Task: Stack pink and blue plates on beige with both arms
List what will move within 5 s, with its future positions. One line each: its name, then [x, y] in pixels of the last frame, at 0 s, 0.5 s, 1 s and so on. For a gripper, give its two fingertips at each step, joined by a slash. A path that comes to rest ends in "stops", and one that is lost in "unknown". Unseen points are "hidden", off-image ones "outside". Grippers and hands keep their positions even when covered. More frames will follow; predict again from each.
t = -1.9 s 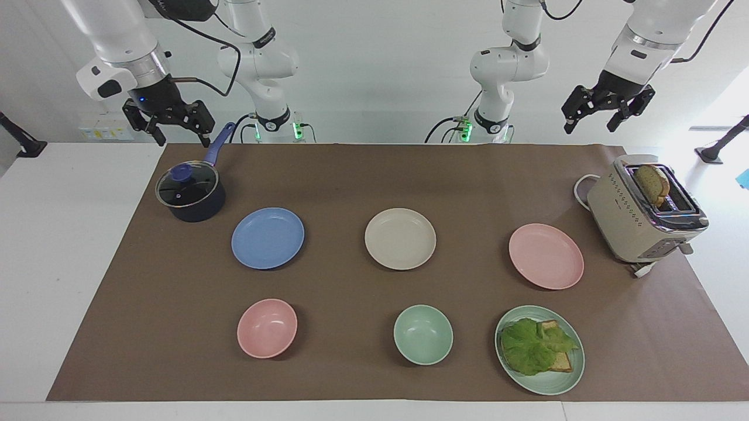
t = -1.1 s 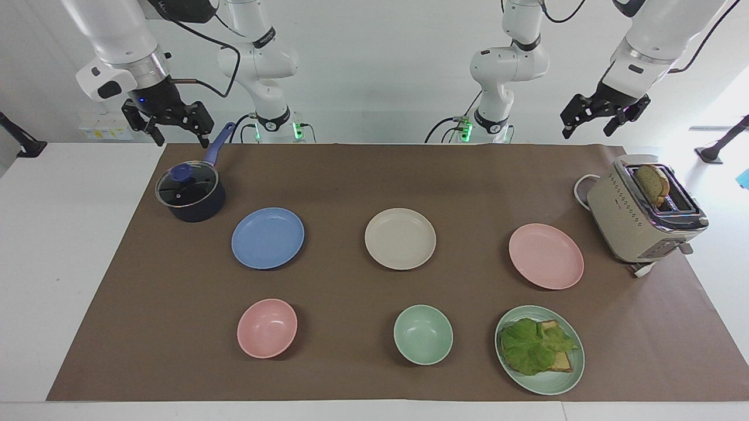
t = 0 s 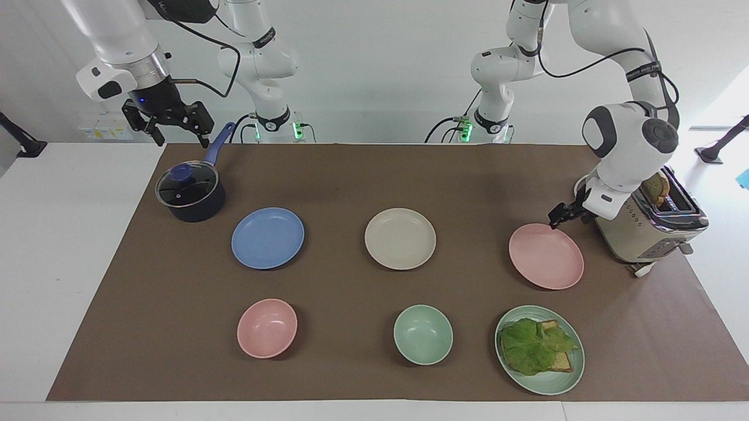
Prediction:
pink plate: [547, 256] [547, 256] [547, 256] [544, 253] [541, 240] [493, 233] [437, 229] [410, 231] [404, 236] stops
robot's left gripper: [554, 228]/[584, 222] [559, 248]/[586, 241] [559, 248]/[583, 241] [573, 243]/[574, 243] [573, 228]/[575, 228] [533, 223]/[534, 223] [470, 222]/[471, 222] [438, 222]/[439, 222] [438, 224]/[441, 223] [435, 225]/[459, 220] [509, 238]/[536, 230]
robot's right gripper: [163, 143]/[204, 145] [163, 143]/[204, 144] [163, 142]/[205, 144] [163, 142]/[205, 144] [161, 141]/[202, 144] [160, 141]/[201, 144] [159, 140]/[200, 142] [159, 140]/[200, 142] [159, 140]/[200, 142] [159, 140]/[200, 142] [166, 159]/[206, 161]

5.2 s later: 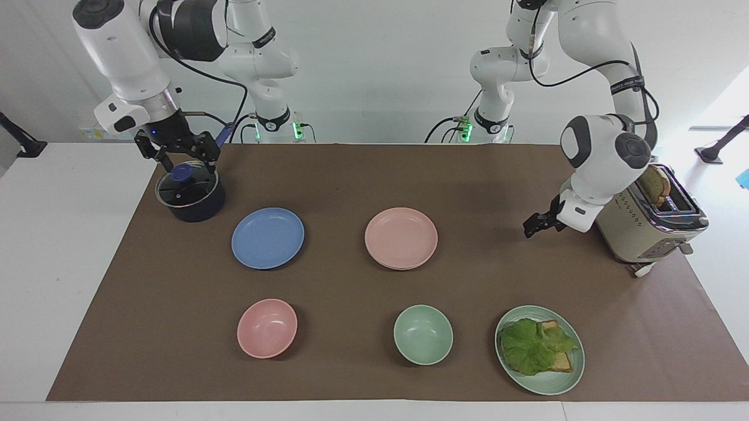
blue plate: [268, 237] [268, 237] [268, 237] [268, 237] [267, 237] [266, 232] [286, 220] [342, 222] [383, 225] [400, 230] [403, 234]
robot's left gripper: [531, 235]/[559, 229] [560, 215]/[595, 214] [562, 180]/[602, 181] [565, 181]/[604, 181] [565, 181]/[605, 181] [570, 177]/[611, 178] [571, 176]/[613, 177] [580, 176]/[620, 176] stops
robot's right gripper: [173, 171]/[212, 173] [200, 226]/[234, 224] [216, 237]/[247, 233] [222, 243]/[246, 239] [233, 242]/[237, 242] [229, 236]/[231, 235] [240, 216]/[242, 216] [301, 216]/[303, 216] [360, 219]/[361, 219] [368, 224]/[370, 224] [368, 228]/[370, 228]

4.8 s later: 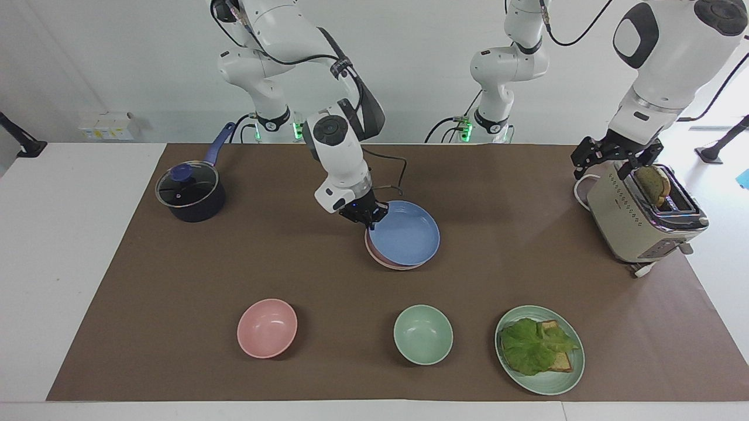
robot's right gripper: [370, 228]/[371, 228] [361, 229]/[372, 229] [330, 236]/[361, 237] [280, 225]/[316, 227] [252, 188]/[291, 192] [209, 149]/[248, 157] [163, 128]/[202, 138] [148, 132]/[189, 138] [151, 135]/[192, 140] stops

